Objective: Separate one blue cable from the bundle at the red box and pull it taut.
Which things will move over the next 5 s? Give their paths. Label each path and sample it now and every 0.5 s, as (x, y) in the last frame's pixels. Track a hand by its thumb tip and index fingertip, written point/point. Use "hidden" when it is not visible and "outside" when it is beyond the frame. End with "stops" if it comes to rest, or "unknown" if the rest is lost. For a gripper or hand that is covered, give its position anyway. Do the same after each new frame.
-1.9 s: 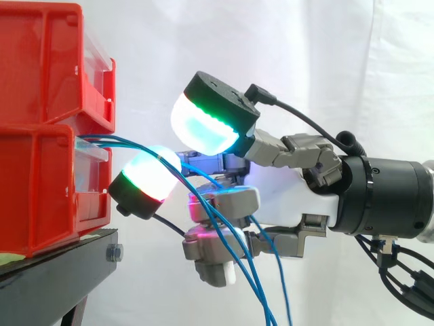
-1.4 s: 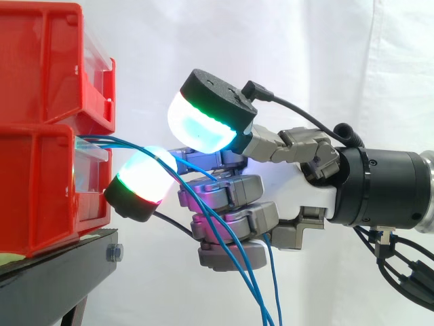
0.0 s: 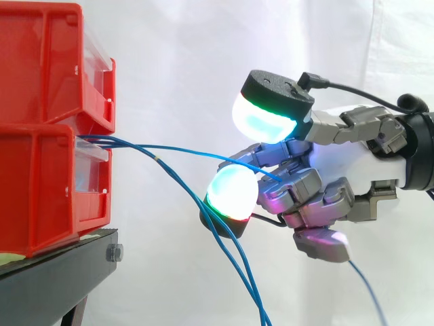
blue cable: (267, 174) (267, 163) (263, 169) (262, 175) (267, 168) (267, 164) (266, 162) (265, 160) (265, 157) (264, 153) (263, 151)
five-fingered robot hand: (252, 127)/(233, 185) (239, 110)/(221, 164) (241, 128)/(223, 178) (249, 145)/(229, 194) (243, 128)/(224, 174) (240, 126)/(223, 167) (237, 134)/(223, 163) (237, 137)/(223, 159) (238, 133)/(223, 155) (240, 128)/(223, 147) (242, 126)/(225, 144)

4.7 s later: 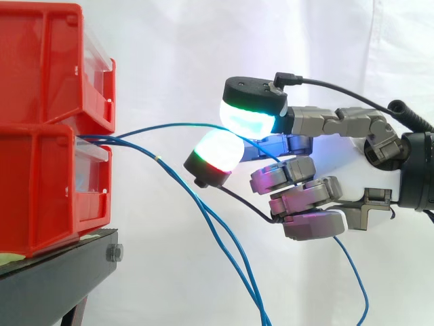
blue cable: (264, 151) (263, 151) (267, 152) (282, 151) (296, 139) (298, 137) (309, 141) stops
five-fingered robot hand: (240, 126)/(224, 144) (243, 127)/(225, 145) (250, 129)/(232, 147) (272, 129)/(255, 150) (303, 129)/(289, 153) (310, 130)/(297, 154) stops

